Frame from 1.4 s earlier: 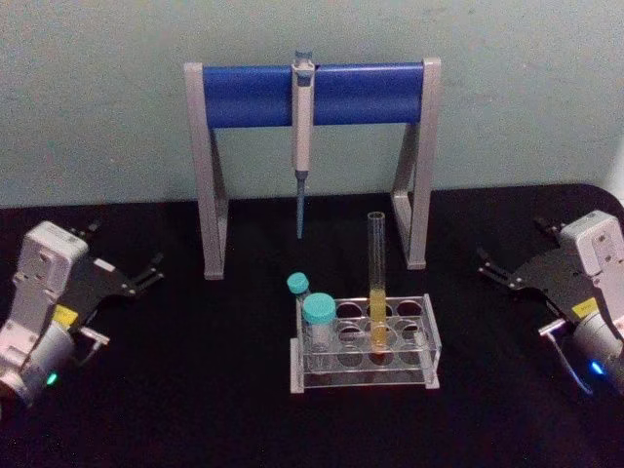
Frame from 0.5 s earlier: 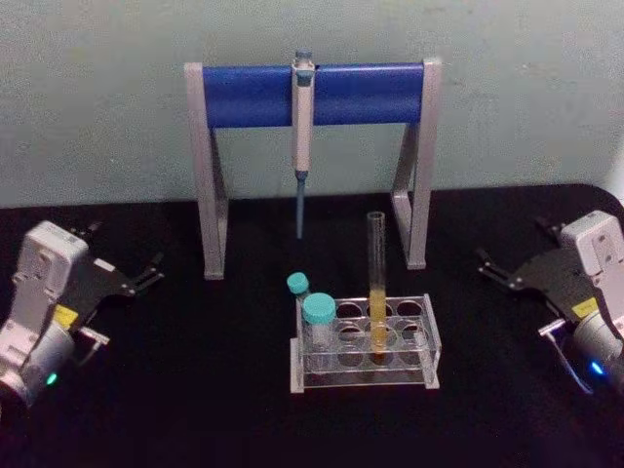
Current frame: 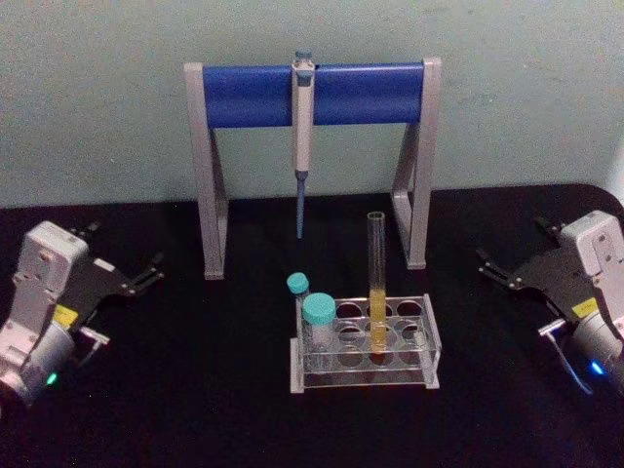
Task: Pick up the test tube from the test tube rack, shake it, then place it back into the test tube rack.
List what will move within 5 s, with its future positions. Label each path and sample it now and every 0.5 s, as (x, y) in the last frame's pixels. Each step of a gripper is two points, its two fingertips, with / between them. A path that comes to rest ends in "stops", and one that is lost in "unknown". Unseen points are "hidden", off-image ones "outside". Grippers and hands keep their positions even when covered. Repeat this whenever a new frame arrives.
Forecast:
robot's right gripper: (484, 250)/(540, 219) (484, 250)/(540, 219) (481, 251)/(537, 219) (445, 259)/(498, 229) (394, 286)/(441, 254) (361, 286)/(405, 255) (342, 271)/(384, 239) (340, 270)/(382, 238) (346, 264)/(375, 242) (358, 257)/(368, 250) (357, 255)/(367, 248)

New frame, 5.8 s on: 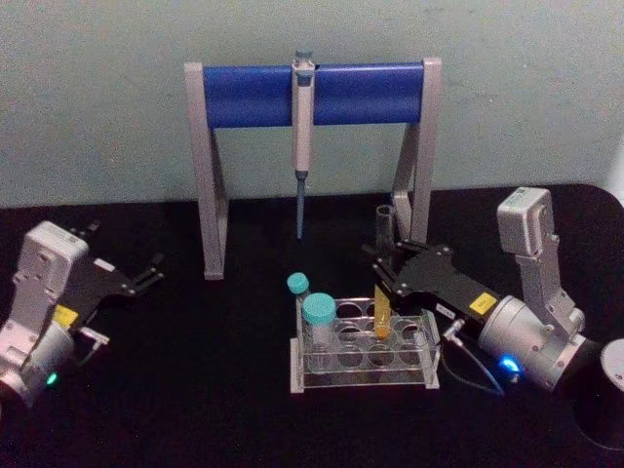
glass test tube with yellow liquid: (383, 272) (387, 244) (390, 225) (408, 220) (390, 231) (372, 242) (397, 216) (417, 215) (423, 247) (413, 235) (403, 223)
robot's right gripper: (369, 246)/(379, 238) (373, 219)/(384, 210) (374, 199)/(385, 191) (392, 194)/(404, 186) (396, 228)/(408, 219) (358, 216)/(369, 207) (383, 190)/(395, 182) (404, 188)/(417, 180) (409, 219)/(421, 210) (369, 225)/(380, 216) (376, 194)/(388, 186)

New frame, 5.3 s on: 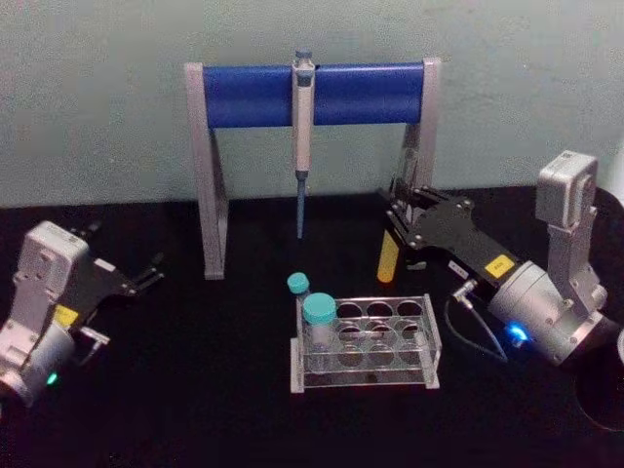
glass test tube with yellow liquid: (397, 216) (404, 214) (425, 241) (387, 244) (380, 228) (396, 221) (396, 220) (394, 221) (391, 232) (390, 248) (389, 254)
robot's right gripper: (384, 189)/(396, 181) (390, 187)/(403, 179) (412, 211)/(425, 203) (369, 234)/(380, 225) (369, 199)/(380, 190) (383, 195)/(395, 187) (382, 193)/(395, 185) (382, 192)/(394, 184) (379, 205)/(391, 197) (378, 221)/(390, 213) (377, 226)/(389, 218)

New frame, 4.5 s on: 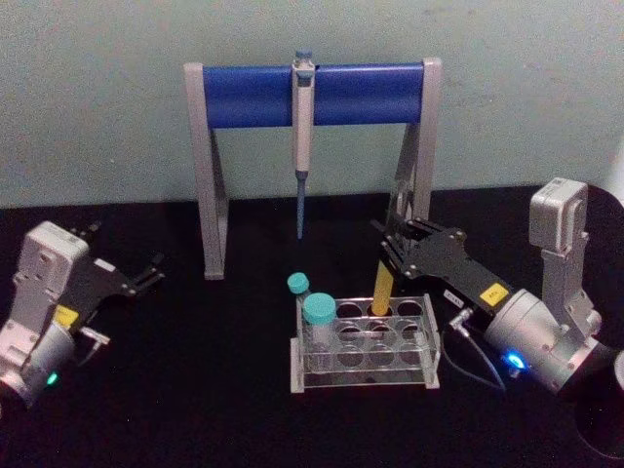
glass test tube with yellow liquid: (390, 248) (389, 254) (390, 260) (387, 273) (385, 283) (382, 288) (381, 291) (380, 290) stops
robot's right gripper: (378, 221)/(390, 213) (377, 226)/(389, 218) (377, 234)/(389, 227) (376, 246)/(388, 239) (373, 257)/(384, 250) (369, 262)/(380, 255) (368, 265)/(379, 257) (366, 267)/(380, 257) (353, 274)/(390, 248) (349, 278)/(396, 245) (378, 284)/(427, 251)

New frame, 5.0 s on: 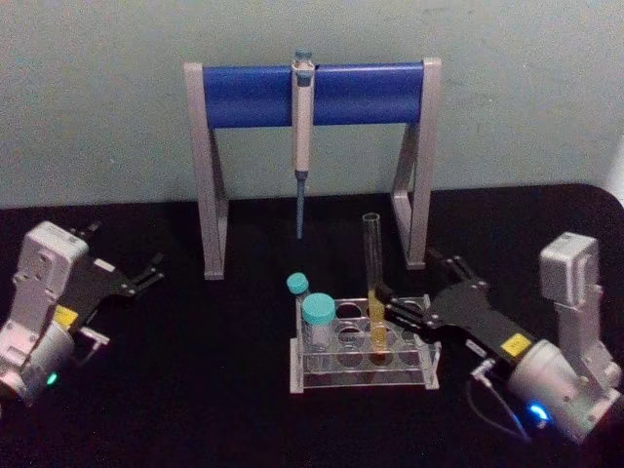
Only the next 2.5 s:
robot's right gripper: (378, 284)/(427, 251) (451, 282)/(509, 262) (459, 306)/(515, 290) (448, 317)/(502, 300) stops

